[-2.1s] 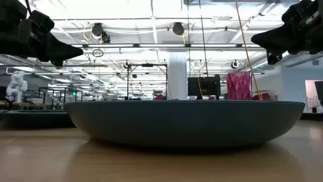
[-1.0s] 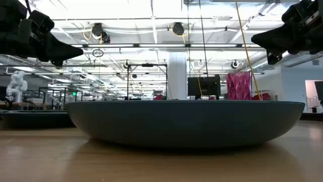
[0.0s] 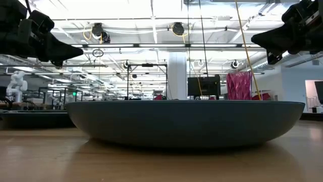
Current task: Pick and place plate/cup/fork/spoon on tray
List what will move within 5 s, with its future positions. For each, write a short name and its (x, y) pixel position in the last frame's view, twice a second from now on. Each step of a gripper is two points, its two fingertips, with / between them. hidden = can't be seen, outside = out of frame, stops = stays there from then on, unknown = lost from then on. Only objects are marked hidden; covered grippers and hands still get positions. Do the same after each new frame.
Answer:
dark blue plate: (185, 124) (185, 124) (185, 124) (185, 124) (185, 124) (185, 124) (185, 124) (185, 124) (185, 124) (178, 126) (160, 131)
robot's left gripper: (83, 54)/(82, 53) (83, 53)/(82, 53) (83, 32)/(83, 30) (85, 24)/(85, 23) (115, 22)/(116, 22) (123, 55)/(123, 54) (138, 74)/(135, 71) (134, 107)/(131, 106) (135, 108)/(136, 107) (140, 111)/(142, 110) (134, 120)/(136, 120)
robot's right gripper: (254, 49)/(253, 50) (254, 49)/(253, 50) (254, 49)/(253, 50) (253, 49)/(252, 49) (260, 12)/(259, 14) (258, 15)/(257, 17) (251, 36)/(251, 38) (251, 38)/(251, 39) stops

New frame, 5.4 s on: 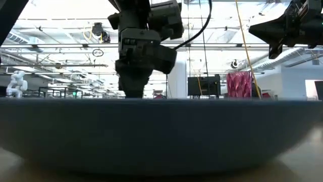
dark blue plate: (146, 135) (136, 103) (122, 94) (113, 98) (109, 103) (105, 108) (99, 110) stops
robot's left gripper: (136, 111)/(136, 111) (137, 89)/(137, 89) (115, 84)/(115, 84) (99, 97)/(99, 97) (95, 105)/(95, 105) (93, 104)/(93, 105) (88, 104)/(89, 104) (88, 103)/(90, 104) (117, 84)/(119, 83) (145, 71)/(146, 69) (151, 65)/(151, 63)
robot's right gripper: (251, 39)/(250, 40) (251, 38)/(250, 39) (251, 38)/(250, 39) (251, 43)/(250, 44) (251, 42)/(250, 44) (251, 43)/(250, 44) (251, 43)/(250, 45) (250, 45)/(250, 46) (250, 55)/(249, 56) (246, 68)/(246, 69) (240, 46)/(238, 51)

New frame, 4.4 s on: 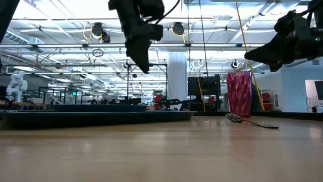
robot's left gripper: (145, 73)/(146, 71) (145, 65)/(145, 63) (172, 63)/(171, 60) (172, 28)/(170, 22) outside outside outside (127, 30)/(127, 26) (114, 50)/(114, 47) (107, 48)/(107, 45) (107, 49)/(107, 45)
robot's right gripper: (247, 65)/(246, 66) (242, 54)/(240, 59) (216, 17)/(214, 23) outside/(194, 1) outside outside (183, 32)/(184, 34) (174, 65)/(174, 65) (184, 99)/(183, 98) (193, 110)/(190, 109) (186, 110)/(184, 109)

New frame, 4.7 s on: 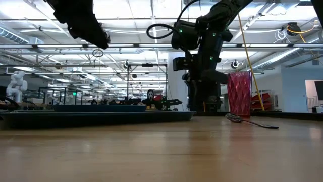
dark blue plate: (99, 111) (99, 111) (99, 111) (102, 111) (110, 111) (117, 111) (124, 112) (133, 112) (137, 112) stops
dark green tray: (97, 119) (97, 119) (96, 119) (99, 119) (106, 119) (112, 120) (119, 121) (126, 121) (133, 122) (136, 122) (136, 122)
metal spoon: (250, 121) (250, 121) (250, 121) (250, 121) (250, 121) (250, 121) (250, 121) (252, 122) (255, 122) stops
robot's left gripper: (107, 48)/(107, 45) (105, 53)/(105, 51) (94, 71)/(94, 70) (75, 92)/(76, 93) (72, 93)/(72, 94) (65, 94)/(66, 96) (65, 94)/(65, 96) (66, 94)/(66, 95) (67, 93)/(66, 95) (68, 92)/(67, 94) (60, 93)/(59, 96)
robot's right gripper: (190, 112)/(187, 110) (179, 106)/(177, 104) (181, 114)/(180, 112) (184, 117)/(183, 115) (195, 122)/(195, 120) (206, 125)/(208, 124) (221, 128)/(224, 127) (236, 132)/(240, 130) (248, 134)/(254, 134) (252, 132)/(258, 132) (220, 86)/(224, 87)

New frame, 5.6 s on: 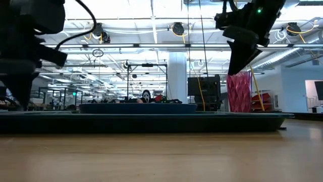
dark blue plate: (138, 112) (138, 112) (139, 112) (155, 112) (160, 112) stops
dark green tray: (136, 122) (136, 122) (137, 122) (160, 122) (167, 122) stops
metal spoon: (256, 122) (256, 122) (257, 122) (275, 122) (281, 122) (281, 122) (281, 122) (281, 122) (281, 122) hidden hidden
robot's left gripper: (25, 103)/(23, 106) (20, 116)/(13, 119) (44, 113)/(40, 116) (66, 111)/(65, 114) (67, 109)/(67, 112) (72, 107)/(73, 110) stops
robot's right gripper: (228, 78)/(232, 76) (235, 91)/(239, 89) (234, 94)/(238, 93) (237, 95)/(240, 93) (258, 97)/(262, 93) (277, 117)/(279, 113) (270, 110)/(275, 112) (260, 115)/(266, 118) (258, 118)/(264, 121) (256, 120)/(261, 124) (260, 123)/(261, 124)

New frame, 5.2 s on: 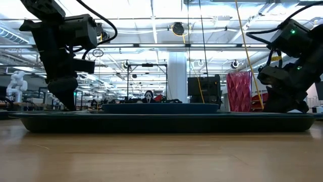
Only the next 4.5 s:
dark blue plate: (160, 112) (160, 112) (160, 112) (160, 112) (161, 112) (164, 112) (175, 112) stops
dark green tray: (167, 122) (167, 122) (167, 122) (167, 122) (168, 122) (173, 122) (193, 122) stops
metal spoon: hidden hidden (286, 100) (271, 81) (268, 73) (263, 66) (245, 62) (198, 56) (152, 58) (110, 65)
robot's left gripper: (72, 107)/(73, 110) (72, 107)/(73, 110) (73, 107)/(73, 110) (75, 107)/(76, 110) (71, 116)/(70, 120) (79, 117)/(79, 121) (85, 115)/(84, 119) (86, 113)/(85, 116) (94, 90)/(95, 91) (101, 58)/(102, 57)
robot's right gripper: (262, 124)/(262, 124) (276, 121)/(276, 121) (251, 91)/(251, 91) (239, 74)/(239, 74) (237, 70)/(237, 70) (231, 59)/(231, 59) (220, 59)/(220, 59) (187, 53)/(187, 53) (149, 43)/(149, 43) (117, 51)/(117, 51)

